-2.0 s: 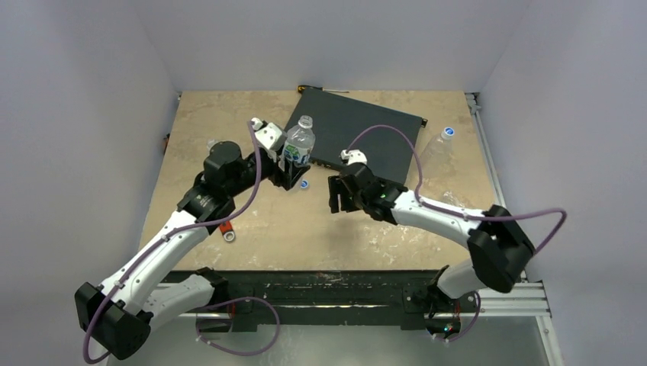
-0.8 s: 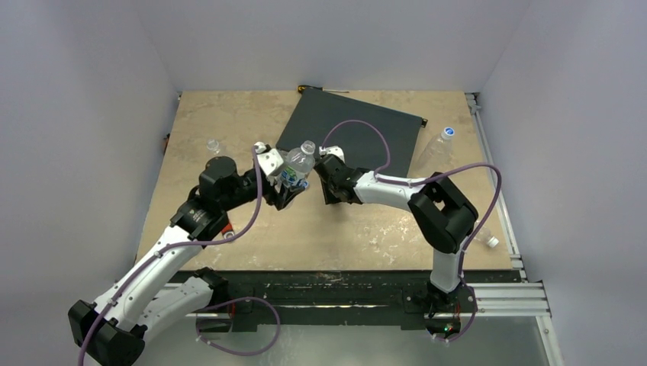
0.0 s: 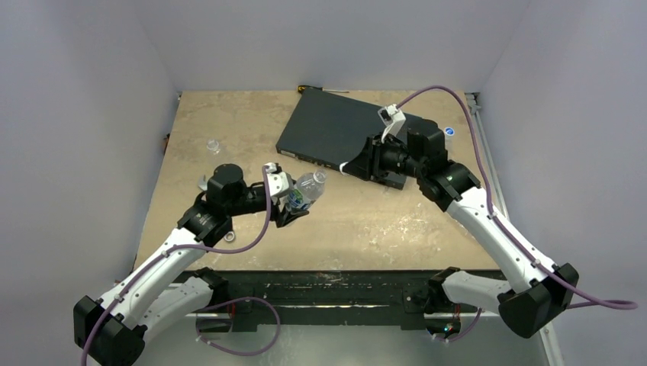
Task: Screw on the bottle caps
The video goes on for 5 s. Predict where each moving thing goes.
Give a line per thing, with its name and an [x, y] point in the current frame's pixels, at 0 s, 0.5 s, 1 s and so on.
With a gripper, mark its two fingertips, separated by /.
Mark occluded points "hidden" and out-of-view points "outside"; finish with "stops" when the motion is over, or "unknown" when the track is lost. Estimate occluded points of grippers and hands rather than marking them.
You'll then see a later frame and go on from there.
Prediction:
clear bottle with blue-green label: [304, 192] [306, 200] [310, 205] [313, 209] [316, 210] [316, 207] [315, 196] [316, 192] [319, 195] [320, 216] [318, 223]
white and blue bottle cap: [343, 167] [338, 179] [334, 185] [330, 191] [333, 194] [333, 191] [330, 182] hidden [334, 175] [336, 194] [335, 200]
robot's left gripper: [302, 188]/[309, 210] [307, 194]/[311, 217] [310, 196]/[313, 219] [316, 203]/[318, 226] [318, 206]/[319, 228] [316, 203]/[320, 225] [309, 188]/[321, 208] [312, 183]/[325, 201] [318, 190]/[329, 210] [325, 212]/[325, 233] [324, 219]/[323, 240]
robot's right gripper: [345, 167]/[350, 165] [340, 179]/[343, 176] [332, 182]/[335, 179] [331, 191]/[334, 187] [334, 196]/[338, 191] [334, 195]/[338, 190] [328, 179]/[335, 178] [325, 173]/[342, 177] [338, 171]/[364, 166] [345, 198]/[356, 183] [337, 202]/[344, 187]

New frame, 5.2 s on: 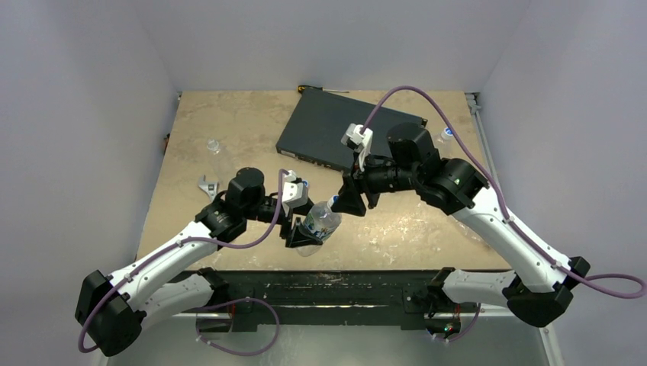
clear bottle with blue-green label: [317, 225] [317, 226] [317, 226] [317, 231] [316, 239] [312, 233] [306, 212] [306, 201] [308, 201] [308, 193] [302, 186]
white and blue bottle cap: [334, 202] [333, 203] [333, 203] [333, 207] [334, 216] [334, 219] hidden hidden hidden [330, 175] [318, 165]
robot's left gripper: [324, 219]/[323, 241] [324, 221]/[323, 242] [324, 220]/[323, 241] [324, 221]/[323, 242] [324, 236]/[318, 256] [319, 225]/[317, 246] [304, 194]/[314, 215] [304, 189]/[316, 208] [309, 196]/[318, 216] [303, 186]/[316, 204] [298, 179]/[312, 196]
robot's right gripper: [332, 207]/[338, 194] [332, 205]/[336, 196] [331, 206]/[337, 195] [333, 206]/[336, 199] [334, 223]/[336, 215] [328, 218]/[332, 210] [303, 193]/[310, 189] [309, 184]/[317, 181] [320, 183]/[328, 181] [327, 175]/[335, 175] [316, 164]/[322, 164]

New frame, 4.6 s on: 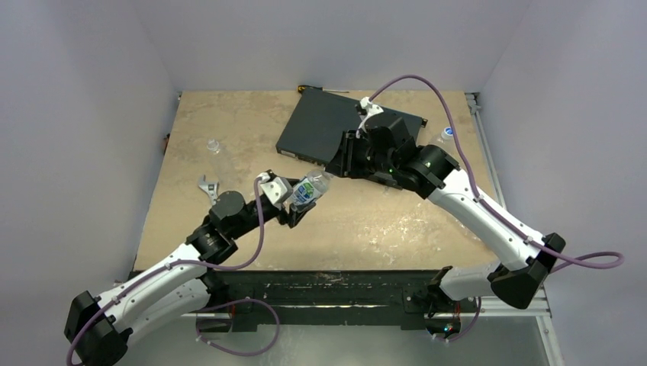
clear bottle with blue-green label: [307, 190] [299, 185] [301, 189] [303, 191] [302, 191] [300, 189] [300, 184] [295, 185] [296, 185] [302, 201] [307, 215]
white and blue bottle cap: [329, 172] [314, 163] [316, 168] hidden hidden hidden hidden hidden [308, 161] [318, 179] [328, 196]
robot's left gripper: [302, 182]/[315, 201] [297, 178]/[311, 195] [299, 181]/[312, 199] [300, 185]/[313, 203] [299, 183]/[312, 202] [297, 181]/[310, 199] [297, 176]/[312, 193] [294, 176]/[309, 193] [294, 180]/[307, 198] [308, 202]/[315, 225] [311, 207]/[316, 230]
robot's right gripper: [325, 171]/[333, 171] [313, 163]/[320, 163] [315, 167]/[322, 167] [318, 169]/[325, 170] [317, 167]/[325, 167] [315, 167]/[323, 167] [312, 160]/[319, 160] [301, 168]/[325, 167] [325, 178]/[349, 161] [328, 192]/[339, 172] [327, 196]/[334, 181]

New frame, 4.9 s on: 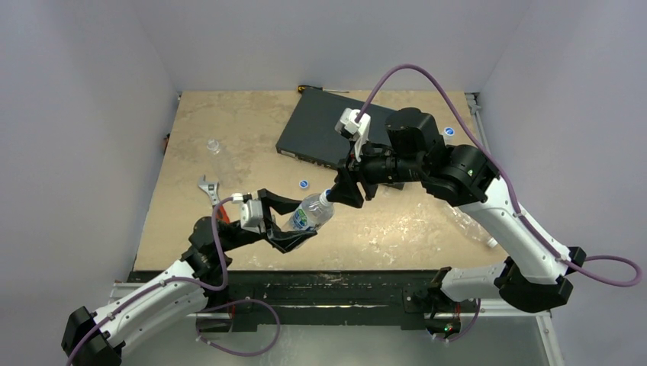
clear bottle with blue-green label: [307, 215] [307, 215] [308, 213] [310, 185] [307, 175] [310, 179] [316, 205] [316, 220] [314, 211] [310, 190] [306, 180]
white and blue bottle cap: [328, 196] [328, 196] [328, 194] [326, 165] hidden hidden [329, 182] [330, 198] [330, 199] hidden [314, 161]
robot's left gripper: [311, 207]/[316, 230] [311, 208]/[316, 230] [311, 206]/[317, 228] [307, 175]/[321, 193] [304, 165]/[319, 181] [309, 169]/[322, 187] [320, 202]/[323, 223] [322, 212]/[322, 233] [320, 206]/[322, 226] [308, 174]/[320, 192] [305, 165]/[320, 183]
robot's right gripper: [327, 196]/[334, 181] [326, 202]/[332, 187] [326, 197]/[330, 190] [321, 166]/[328, 164] [313, 159]/[328, 159] [323, 161]/[353, 153] [333, 195]/[346, 177] [329, 202]/[336, 189] [326, 199]/[331, 192] [313, 167]/[321, 165] [300, 158]/[332, 154]

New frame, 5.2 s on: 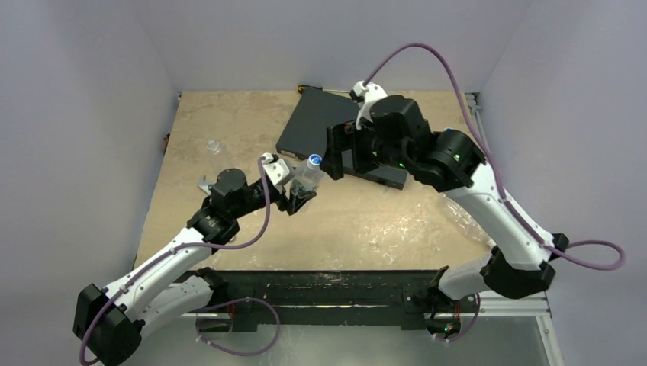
clear bottle with blue-green label: [304, 179] [315, 220] [313, 226] [308, 207] [303, 182] [301, 175] [308, 202] [313, 230] [313, 227] [308, 195] [303, 172]
white and blue bottle cap: [314, 161] [325, 196] hidden hidden hidden [309, 155] [318, 181] hidden hidden hidden hidden
robot's left gripper: [305, 174]/[316, 192] [320, 212]/[319, 232] [319, 218]/[317, 237] [318, 215]/[318, 235] [300, 172]/[313, 189] [294, 159]/[311, 173] [317, 202]/[321, 222] [321, 221]/[318, 241] [320, 221]/[318, 241] [307, 181]/[317, 200] [296, 162]/[312, 177]
robot's right gripper: [321, 165]/[352, 154] [330, 206]/[344, 188] [322, 210]/[331, 196] [322, 204]/[327, 197] [308, 164]/[316, 162] [294, 151]/[323, 149] [329, 186]/[350, 169] [322, 207]/[330, 197] [323, 209]/[328, 201] [316, 173]/[323, 169] [309, 153]/[319, 153]

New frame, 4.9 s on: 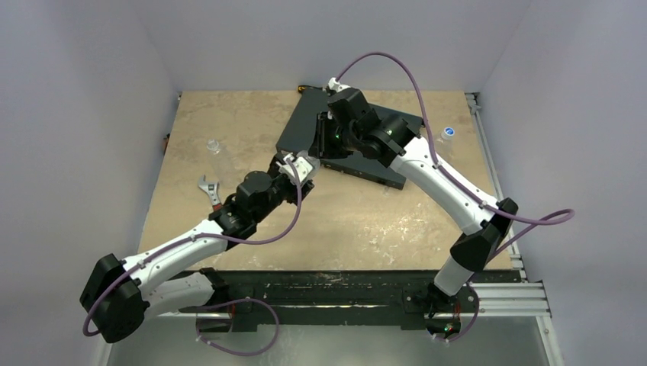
clear bottle with blue-green label: [302, 170] [311, 191] [316, 215] [315, 224] [315, 222] [315, 218] [315, 213] [314, 208] [314, 225] [313, 226] [310, 210]
white and blue bottle cap: hidden hidden hidden [323, 206] hidden hidden hidden [327, 185] [325, 201] [325, 203] hidden
robot's left gripper: [296, 163]/[312, 178] [309, 168]/[321, 186] [322, 208]/[322, 228] [321, 214]/[320, 234] [321, 214]/[320, 234] [308, 180]/[318, 199] [299, 161]/[315, 177] [312, 186]/[319, 205] [319, 216]/[319, 236] [319, 219]/[318, 239] [311, 195]/[319, 213]
robot's right gripper: [310, 154]/[318, 154] [320, 145]/[351, 140] [320, 200]/[335, 182] [322, 207]/[332, 192] [326, 203]/[329, 198] [315, 172]/[322, 170] [299, 159]/[328, 157] [335, 168]/[360, 152] [325, 206]/[334, 191] [324, 207]/[328, 200] [318, 186]/[325, 182]

